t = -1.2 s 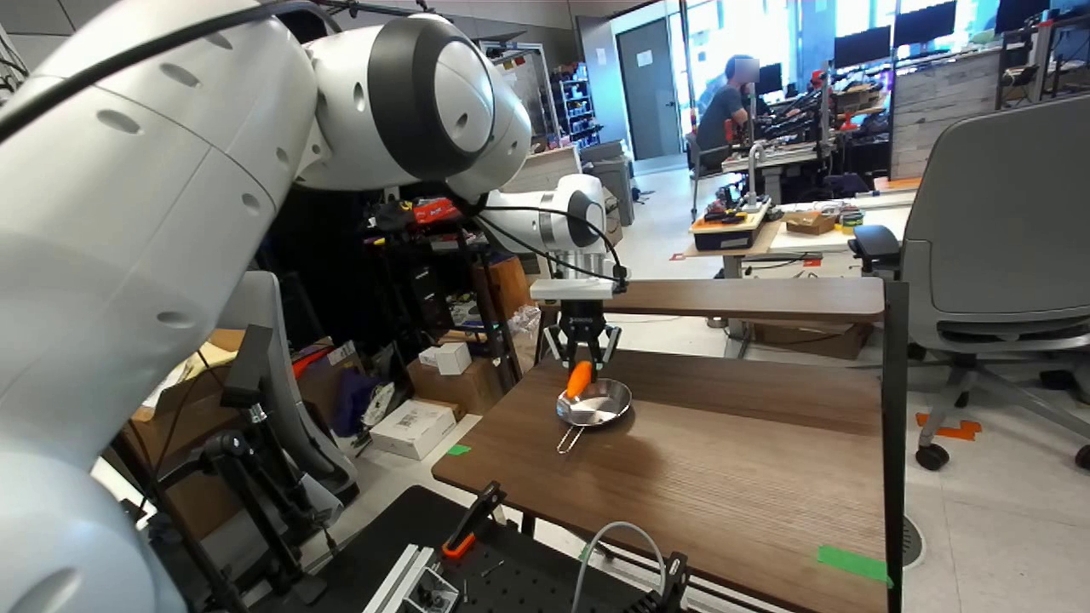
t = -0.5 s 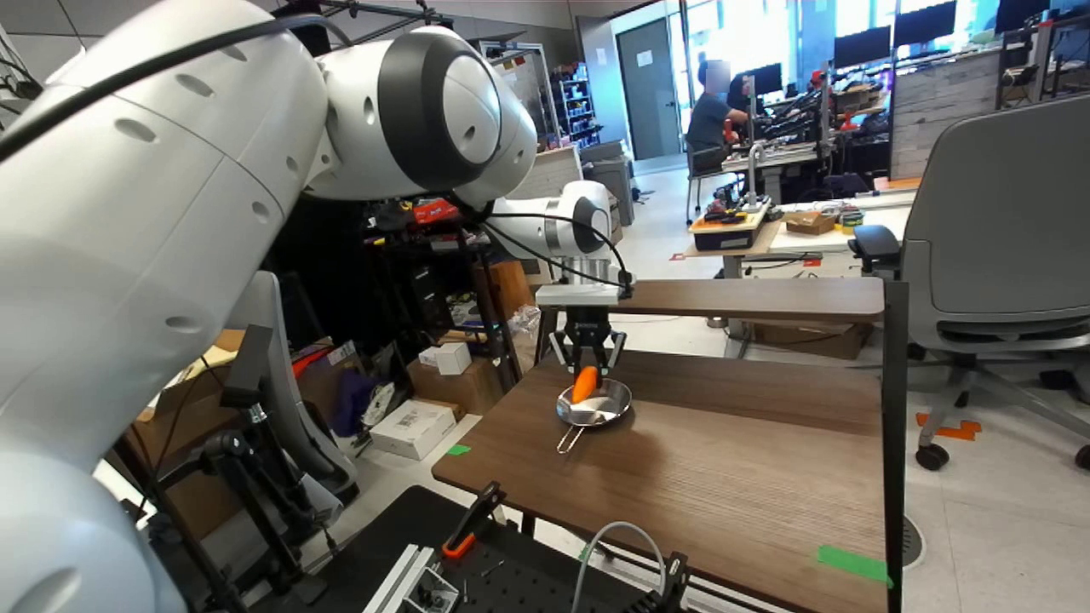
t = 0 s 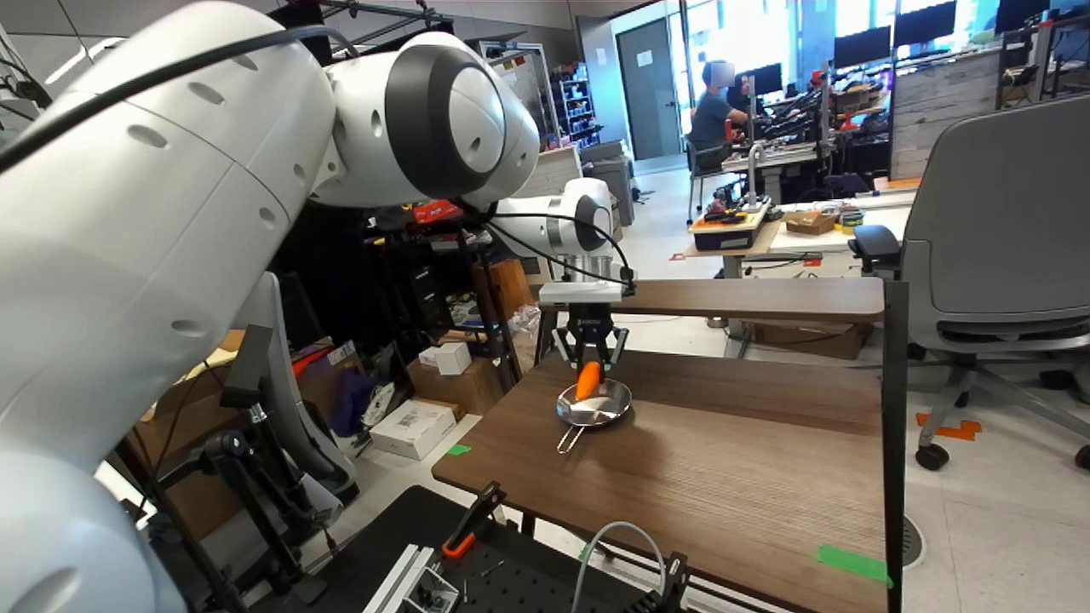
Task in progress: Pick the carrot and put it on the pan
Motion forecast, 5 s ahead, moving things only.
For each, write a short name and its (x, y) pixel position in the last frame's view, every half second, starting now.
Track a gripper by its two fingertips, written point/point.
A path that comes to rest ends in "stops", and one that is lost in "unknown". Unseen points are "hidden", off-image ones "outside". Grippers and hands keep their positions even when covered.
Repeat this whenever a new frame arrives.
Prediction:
orange toy carrot: (589, 378) (592, 390) (594, 402) stops
gripper: (603, 381)/(584, 380) (613, 376)/(573, 374) (616, 367)/(571, 365) (611, 352)/(566, 352) stops

